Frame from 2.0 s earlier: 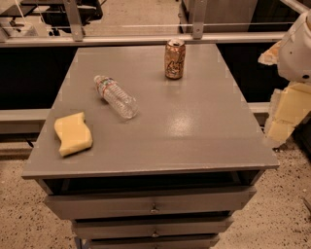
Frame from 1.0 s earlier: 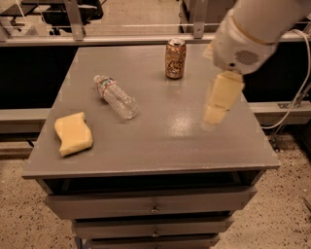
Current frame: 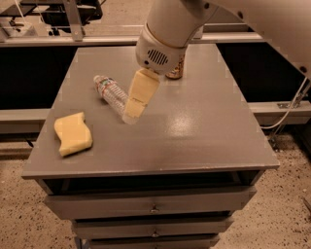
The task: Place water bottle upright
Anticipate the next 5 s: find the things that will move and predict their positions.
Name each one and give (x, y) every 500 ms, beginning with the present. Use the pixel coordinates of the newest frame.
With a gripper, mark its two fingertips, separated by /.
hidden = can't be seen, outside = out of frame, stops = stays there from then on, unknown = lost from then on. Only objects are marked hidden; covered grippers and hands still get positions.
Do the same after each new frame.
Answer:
clear plastic water bottle: (116, 98) (116, 98) (116, 98) (116, 98) (116, 98) (116, 98) (116, 98) (117, 96) (119, 92) (121, 86) (121, 80)
robot gripper: (128, 122)/(141, 56) (116, 113)/(131, 51) (96, 102)/(116, 49) (82, 99)/(109, 52) (76, 104)/(111, 61) (79, 105)/(118, 67) (82, 106)/(125, 72) (94, 106)/(124, 79) (108, 100)/(120, 87) (107, 92)/(119, 79) (104, 84)/(114, 71)

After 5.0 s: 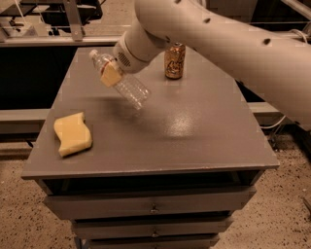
clear plastic water bottle: (121, 80) (116, 72) (117, 63) (124, 62) (139, 58) (157, 63) (170, 71) (171, 80) (173, 83) (175, 86) (177, 89)
robot gripper: (104, 84)/(114, 71) (99, 74)/(109, 62) (101, 65)/(111, 54) (108, 64)/(117, 53) (124, 60)/(133, 49) (143, 65)/(151, 53) (158, 72)/(164, 59) (159, 77)/(166, 64) (162, 80)/(169, 67) (165, 84)/(173, 70) (168, 88)/(175, 73)

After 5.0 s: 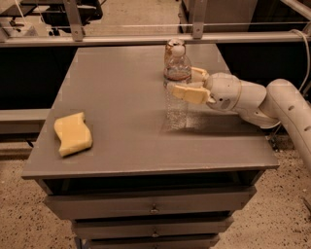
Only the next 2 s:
clear plastic water bottle: (177, 89) (178, 90) (184, 91) (180, 90) (183, 90)
robot gripper: (168, 88)/(175, 73) (169, 94)/(177, 73) (179, 111)/(188, 62) (194, 105)/(199, 50) (219, 85)/(225, 27)

